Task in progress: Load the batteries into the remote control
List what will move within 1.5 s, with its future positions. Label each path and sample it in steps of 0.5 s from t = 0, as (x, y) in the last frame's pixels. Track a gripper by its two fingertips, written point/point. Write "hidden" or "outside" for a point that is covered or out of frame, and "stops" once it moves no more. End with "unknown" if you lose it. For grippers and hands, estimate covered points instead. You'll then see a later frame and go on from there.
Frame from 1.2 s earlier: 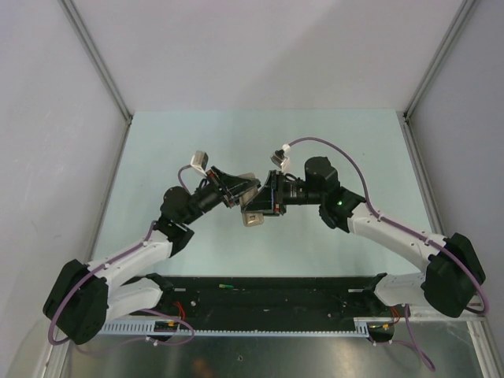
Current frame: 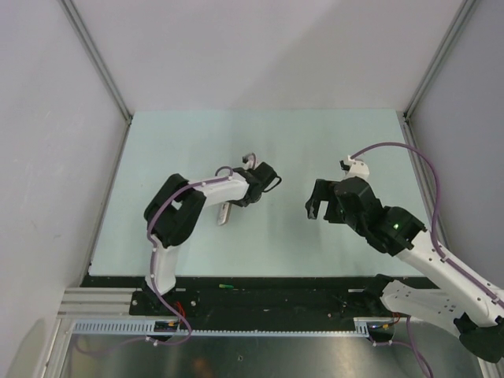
robot's left gripper: (223, 195)/(228, 198) (225, 193)/(233, 196) (226, 178)/(247, 183) (197, 175)/(228, 172)

